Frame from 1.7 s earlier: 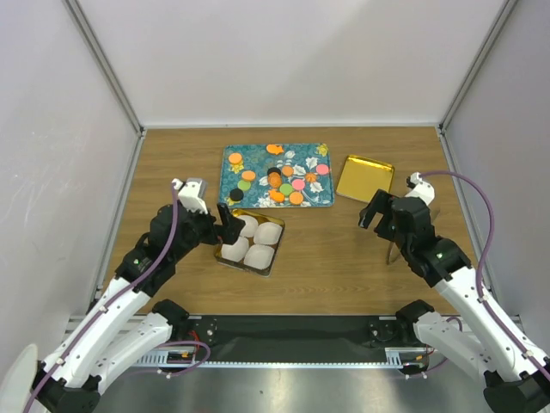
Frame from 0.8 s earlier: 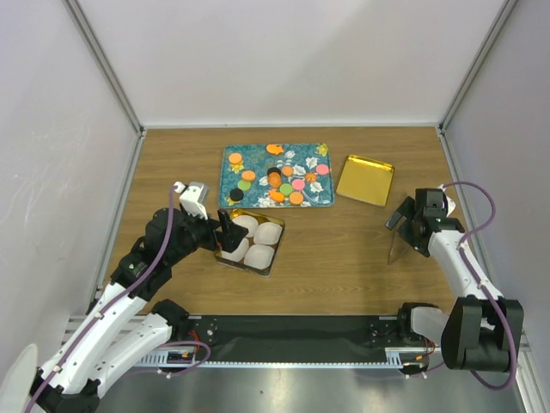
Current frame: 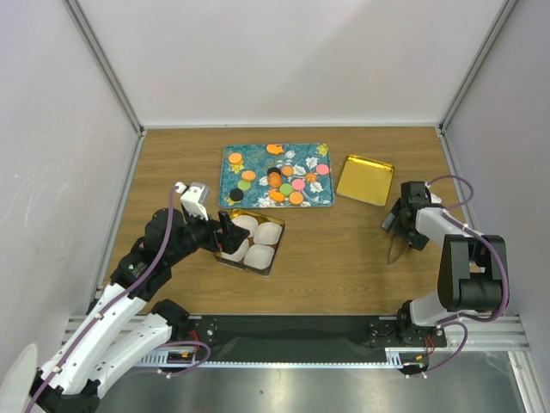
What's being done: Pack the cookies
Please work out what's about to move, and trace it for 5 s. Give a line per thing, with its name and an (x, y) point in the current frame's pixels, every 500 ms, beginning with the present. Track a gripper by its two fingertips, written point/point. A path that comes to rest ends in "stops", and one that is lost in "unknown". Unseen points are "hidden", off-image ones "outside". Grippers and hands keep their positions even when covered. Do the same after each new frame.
metal tongs: (405, 231) (405, 220) (375, 206) (326, 194) (288, 193) (286, 193) (286, 191) (284, 187) (281, 193) (271, 218) (265, 232)
orange swirl cookie: (274, 181) (274, 181) (274, 181) (274, 181) (274, 181) (274, 181) (273, 178) (271, 171) (265, 176) (251, 204) (245, 221)
robot's left gripper: (223, 224)/(248, 231) (223, 224)/(248, 231) (215, 224)/(241, 231) (191, 224)/(220, 227) (186, 223)/(216, 225) stops
robot's right gripper: (391, 231)/(413, 245) (394, 232)/(408, 240) (378, 204)/(395, 210) (322, 198)/(338, 198) (284, 199)/(298, 196) (282, 200)/(294, 197) (284, 202)/(293, 199) (283, 192)/(293, 189) (281, 197)/(290, 194) (269, 228)/(278, 223) (268, 241)/(276, 236)

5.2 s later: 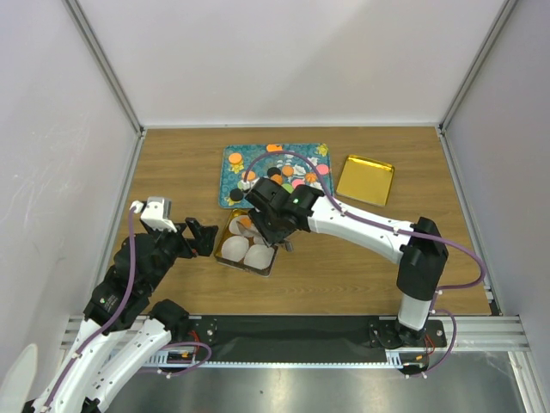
metal tongs: (263, 233) (262, 232) (279, 216) (293, 206) (294, 209) (293, 209) (285, 208) (285, 209) (291, 205) (299, 195) (296, 195)
orange fish cookie: hidden hidden hidden (277, 195) (275, 197) (275, 196) (273, 196) (272, 198) (279, 194) (288, 190) (288, 190)
robot's right gripper: (267, 241)/(276, 236) (266, 241)/(277, 234) (292, 205)/(304, 202) (295, 214)/(305, 210) (296, 215)/(307, 212) (294, 216)/(305, 212) (283, 214)/(296, 209) (284, 217)/(296, 212) (292, 211)/(302, 208) (301, 200)/(310, 198) (295, 202)/(307, 200)

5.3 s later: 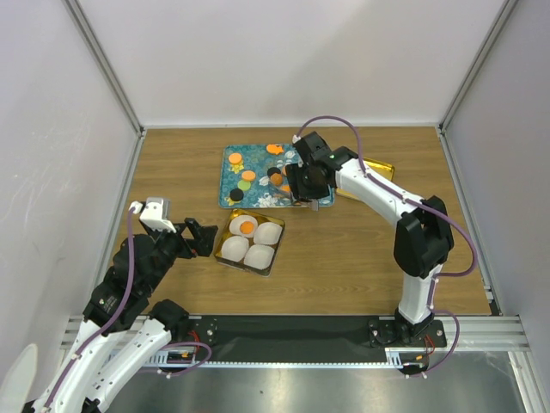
metal tongs: (295, 195) (299, 198) (300, 200) (299, 199) (299, 199) (300, 194) (301, 185) (292, 216) (290, 231) (291, 235) (299, 223)
orange fish cookie: (288, 189) (288, 189) (288, 189) (288, 189) (288, 189) (289, 184) (289, 174) (274, 204) (271, 220) (272, 231) (271, 232)
robot's right gripper: (294, 202)/(310, 199) (297, 206)/(312, 202) (299, 207)/(312, 203) (300, 208)/(313, 202) (302, 207)/(312, 202) (304, 203)/(313, 200) (304, 193)/(313, 190) (291, 224)/(300, 219) (294, 241)/(303, 236) (292, 244)/(306, 236) (305, 221)/(319, 216)

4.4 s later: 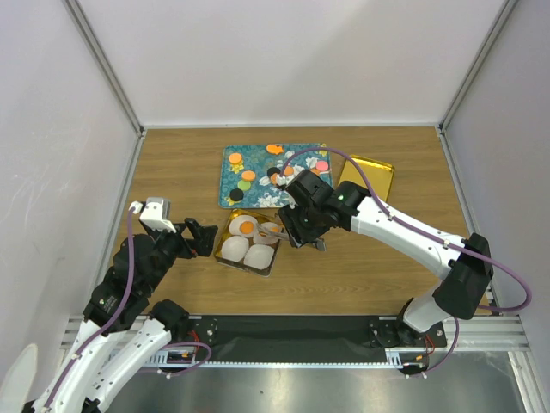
metal tongs: (290, 237) (298, 225) (306, 213) (310, 206) (310, 203) (307, 198) (295, 212) (283, 246) (283, 258) (293, 236) (307, 208)
round orange cookie: hidden hidden hidden (298, 198) (300, 193) (296, 187) (280, 202) (263, 235) (263, 249) (262, 255) (262, 256)
robot's right gripper: (293, 244)/(306, 236) (300, 227)/(314, 221) (309, 210)/(323, 206) (308, 212)/(322, 208) (310, 211)/(320, 209) (309, 199)/(319, 197) (290, 215)/(299, 211) (286, 257)/(295, 251) (287, 265)/(296, 257) (286, 260)/(298, 251) (313, 205)/(326, 202)

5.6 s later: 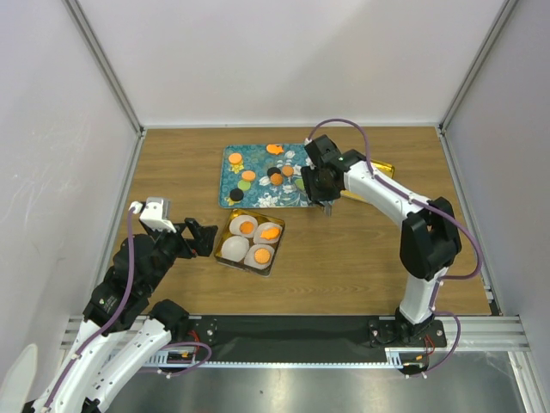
metal tongs: (315, 196) (313, 195) (311, 196) (306, 193) (272, 211) (265, 230) (258, 249) (269, 248) (360, 216) (410, 227) (408, 232)
round green cookie: (302, 184) (301, 183) hidden (294, 181) (249, 196) (245, 218) (242, 241) (241, 246) stops
robot's right gripper: (310, 203)/(323, 200) (309, 202)/(321, 199) (309, 206)/(321, 202) (310, 198)/(319, 195) (273, 218)/(282, 213) (262, 250)/(270, 243) (262, 261)/(272, 252) (261, 257)/(273, 247) (345, 208)/(360, 209) (404, 231)/(416, 240) (398, 231)/(418, 247)

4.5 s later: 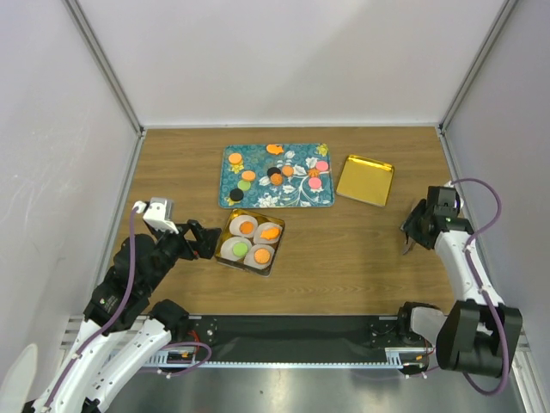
gold tin lid: (365, 180) (365, 180) (365, 180) (365, 180) (365, 180) (365, 180) (372, 173) (326, 171) (284, 186) (274, 193) (271, 198)
robot's left gripper: (190, 224)/(219, 228) (190, 224)/(219, 228) (191, 224)/(220, 228) (190, 224)/(220, 227) (191, 224)/(220, 227) (191, 224)/(220, 227) (208, 224)/(236, 228) (231, 206)/(256, 211) (236, 197)/(259, 202) (242, 193)/(256, 195) (249, 195)/(250, 195)
robot's right gripper: (404, 230)/(416, 238) (398, 232)/(417, 247) (369, 192)/(386, 196) (350, 189)/(364, 186) (385, 186)/(399, 189) (388, 192)/(394, 196) (395, 187)/(395, 187) (355, 174)/(355, 174) (313, 193)/(313, 193) (302, 200)/(302, 200) (295, 199)/(309, 197)

